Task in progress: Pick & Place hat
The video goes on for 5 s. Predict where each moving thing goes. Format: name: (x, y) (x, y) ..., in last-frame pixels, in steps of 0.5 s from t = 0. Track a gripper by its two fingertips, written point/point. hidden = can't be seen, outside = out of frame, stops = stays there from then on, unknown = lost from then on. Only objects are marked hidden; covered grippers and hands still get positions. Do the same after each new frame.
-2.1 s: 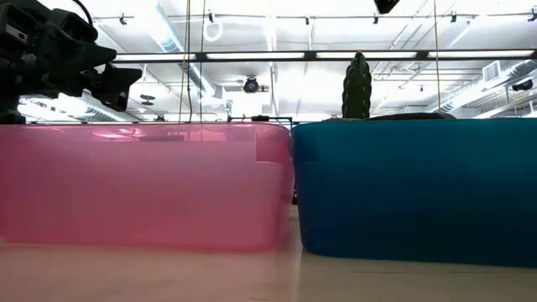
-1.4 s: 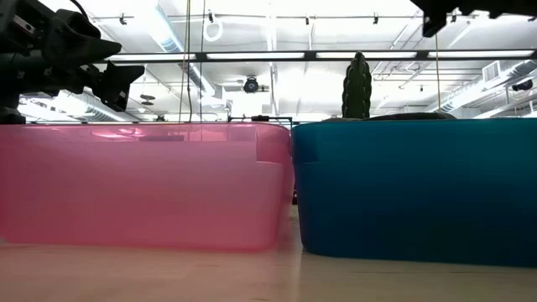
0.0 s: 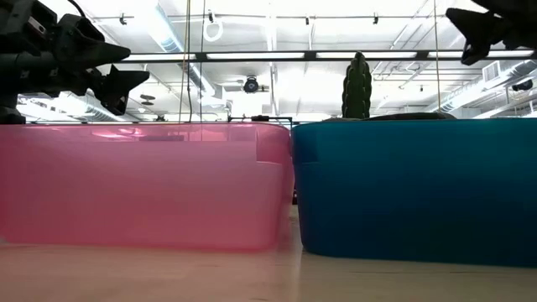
robot's left gripper: (147, 75)/(129, 55) (148, 70)/(128, 49) (147, 58)/(128, 34) (141, 18)/outside (163, 23)/(153, 4) (189, 49)/(192, 37) (204, 73)/(207, 64) (195, 140)/(195, 134) (175, 160)/(173, 157) (172, 179)/(170, 176) (158, 178)/(158, 178)
robot's right gripper: outside/(452, 11) (461, 32)/(443, 45) (452, 82)/(439, 87) (454, 90)/(440, 94) stops

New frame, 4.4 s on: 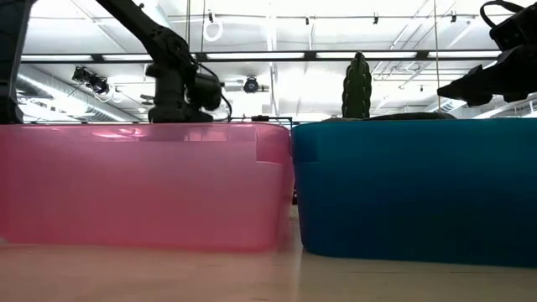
black cap: hidden hidden hidden (199, 110) (201, 95) (181, 155) (161, 212) stops
robot's left gripper: (171, 172)/(169, 169) (162, 181)/(162, 181) (172, 139)/(172, 139) (206, 81)/(206, 80) (213, 72)/(213, 72) (201, 130)/(201, 130) (199, 136)/(201, 121) (108, 82)/(89, 54) outside outside outside

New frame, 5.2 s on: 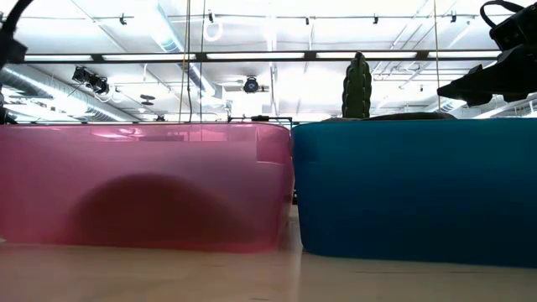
black cap: (161, 212) (161, 212) (161, 212) (161, 212) (161, 212) (163, 212) (174, 213) (185, 213) (191, 213) stops
dark blue fabric hat: hidden hidden (21, 67) (60, 79) (126, 100) (180, 117) (189, 123) (198, 128) (204, 132) (203, 134) (203, 137)
pink plastic bin: (143, 186) (143, 186) (143, 186) (143, 186) (143, 186) (144, 186) (148, 187) (153, 187) stops
robot's left gripper: outside outside outside (113, 63)/(113, 63) (199, 82)/(199, 82) (205, 138)/(205, 138) (226, 130)/(226, 130) (228, 131)/(230, 130) (194, 124)/(197, 121) (156, 107)/(156, 103) (170, 110)/(171, 109)

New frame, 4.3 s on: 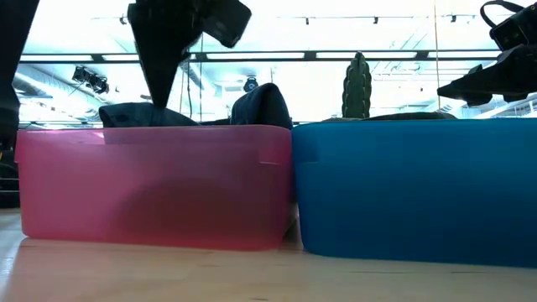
robot's left gripper: (160, 114)/(160, 112) (168, 114)/(169, 112) (153, 93)/(153, 92) (156, 153)/(156, 153) (157, 148)/(157, 148) (211, 114)/(211, 112) (321, 76)/(323, 74) (370, 28)/(372, 25) outside outside (277, 6)/(276, 2)

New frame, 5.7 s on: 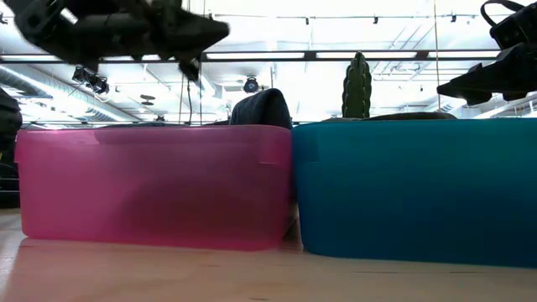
robot's left gripper: (229, 28)/(228, 25) (173, 17)/(171, 15) (159, 21)/(157, 19) (141, 38)/(138, 35) (134, 62)/(131, 61) (134, 78)/(131, 77) (135, 74)/(132, 73) stops

